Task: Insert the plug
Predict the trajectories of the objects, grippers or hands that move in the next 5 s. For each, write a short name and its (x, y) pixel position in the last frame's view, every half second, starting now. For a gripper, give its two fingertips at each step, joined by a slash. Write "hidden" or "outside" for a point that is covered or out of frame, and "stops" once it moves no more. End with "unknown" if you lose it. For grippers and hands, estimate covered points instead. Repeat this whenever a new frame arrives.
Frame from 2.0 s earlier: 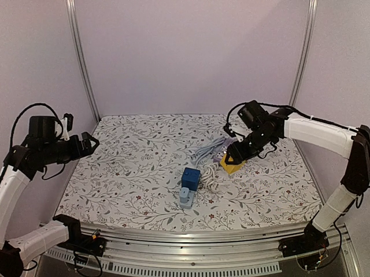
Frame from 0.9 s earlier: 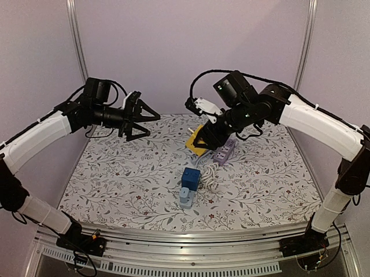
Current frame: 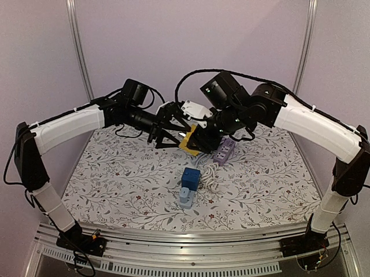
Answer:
yellow cube plug adapter: (191, 141) (191, 141) (192, 140) (194, 138) (186, 133) (173, 127) (173, 111) (178, 95) (179, 95) (183, 99) (186, 103)
robot's left gripper: (181, 144)/(189, 129) (186, 143)/(192, 130) (188, 142)/(193, 130) (191, 141)/(195, 129) (178, 128)/(180, 115) (164, 126)/(167, 115) (169, 117)/(168, 103) (176, 101)/(169, 85) (178, 101)/(170, 85) (181, 106)/(174, 91) (185, 108)/(179, 94)
robot's right gripper: (188, 146)/(196, 132) (188, 147)/(196, 132) (189, 146)/(197, 131) (188, 147)/(200, 125) (194, 148)/(211, 125) (200, 136)/(224, 126) (203, 106)/(218, 118) (196, 84)/(202, 110) (187, 90)/(196, 116) (187, 89)/(195, 113) (183, 98)/(190, 117)

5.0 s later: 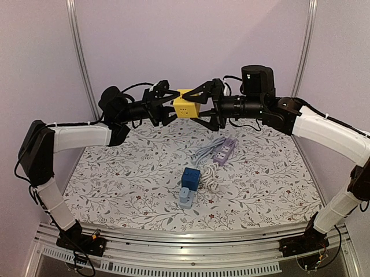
yellow cube plug adapter: (187, 103) (189, 104) (190, 103) (194, 107) (207, 118) (227, 129) (248, 139) (270, 139) (279, 143) (276, 152) (276, 157)
robot's left gripper: (185, 109)/(179, 94) (186, 109)/(181, 94) (189, 108)/(183, 94) (189, 108)/(184, 94) (174, 125)/(175, 105) (136, 151)/(154, 142) (138, 142)/(161, 140) (187, 137)/(209, 138) (206, 153)/(223, 157) (213, 153)/(227, 157) (215, 157)/(225, 161)
robot's right gripper: (183, 97)/(190, 117) (190, 96)/(196, 112) (189, 97)/(195, 114) (191, 98)/(196, 113) (210, 117)/(218, 126) (231, 139)/(242, 136) (246, 141)/(259, 136) (272, 134)/(288, 134) (273, 142)/(288, 145) (270, 151)/(285, 156) (270, 156)/(285, 161)

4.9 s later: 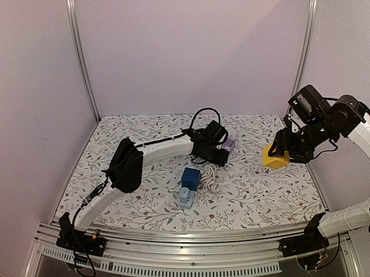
yellow cube plug adapter: (276, 156) (277, 158) (279, 156) (279, 148) (269, 144) (260, 145) (266, 145) (271, 144) (271, 144) (272, 148) (275, 151)
purple power strip: (224, 151) (227, 148) (225, 136) (196, 100) (145, 127) (128, 168) (131, 175) (134, 174) stops
robot's left gripper: (214, 156)/(226, 161) (217, 156)/(226, 160) (221, 141)/(231, 143) (195, 102)/(207, 101) (124, 160)/(136, 156) (125, 182)/(134, 173) (136, 186)/(143, 176) (131, 182)/(148, 166) (124, 156)/(144, 165) (129, 165)/(130, 185) (137, 165)/(130, 184)
robot's right gripper: (270, 154)/(285, 159) (271, 156)/(286, 162) (273, 155)/(288, 161) (274, 146)/(289, 151) (259, 142)/(274, 147) (253, 143)/(268, 148) (262, 143)/(277, 148) (265, 142)/(280, 147) (265, 143)/(280, 147) (266, 148)/(281, 150) (268, 150)/(283, 154)

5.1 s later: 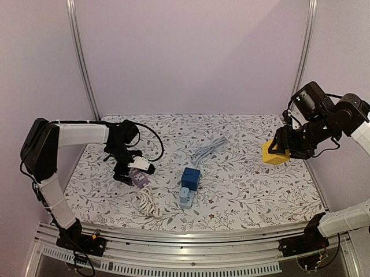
yellow cube plug adapter: (276, 152) (276, 152) (274, 151) (272, 150) (272, 153) (274, 155) (271, 156) (260, 150) (245, 140) (219, 135) (191, 144)
purple power strip: (134, 174) (136, 174) (132, 171) (127, 168) (136, 174) (147, 191) (151, 198) stops
robot's left gripper: (139, 166)/(131, 185) (139, 167)/(134, 181) (137, 168)/(135, 177) (128, 164)/(131, 172) (130, 164)/(137, 168) (150, 185)/(159, 191) (149, 192)/(159, 199) (136, 169)/(158, 181) (104, 140)/(129, 144) (95, 146)/(120, 150) (87, 158)/(111, 161)
robot's right gripper: (270, 151)/(285, 155) (271, 151)/(286, 155) (269, 151)/(284, 156) (266, 150)/(281, 154) (265, 152)/(279, 155) (269, 154)/(284, 158) (266, 155)/(281, 158) (260, 147)/(273, 146) (244, 146)/(251, 143) (219, 130)/(229, 127) (182, 156)/(194, 148)

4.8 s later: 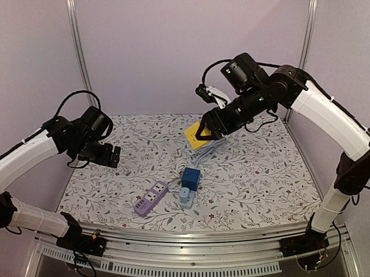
yellow cube plug adapter: (199, 134) (181, 155) (164, 175) (160, 181) (161, 184) (162, 184) (162, 183) (162, 184) (162, 185) (162, 186) (167, 186)
purple power strip: (151, 199) (151, 199) (151, 199) (151, 199) (151, 199) (151, 199) (151, 199) (151, 199) (152, 200) (152, 200) (158, 201)
robot's left gripper: (94, 156)/(118, 160) (85, 156)/(109, 158) (74, 157)/(97, 157) (75, 157)/(98, 156) stops
robot's right gripper: (197, 138)/(210, 133) (169, 172)/(181, 162) (160, 178)/(172, 168) (159, 184)/(169, 173) (159, 188)/(169, 177) (161, 186)/(170, 175) (160, 188)/(169, 177) (160, 189)/(168, 178) (160, 190)/(170, 179) (162, 189)/(172, 179) (167, 190)/(176, 179)

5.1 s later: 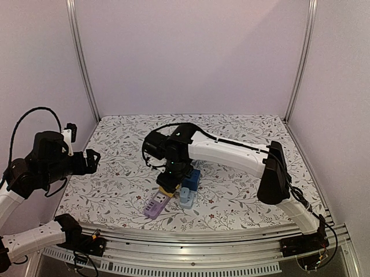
robot's right gripper: (168, 190)/(177, 179) (172, 192)/(181, 180) (170, 192)/(178, 180) (169, 191)/(177, 179) (169, 191)/(179, 175) (167, 178)/(181, 160) (162, 173)/(169, 167) (165, 174)/(168, 172) (167, 178)/(170, 176) (168, 180)/(171, 178) (167, 181)/(170, 179)

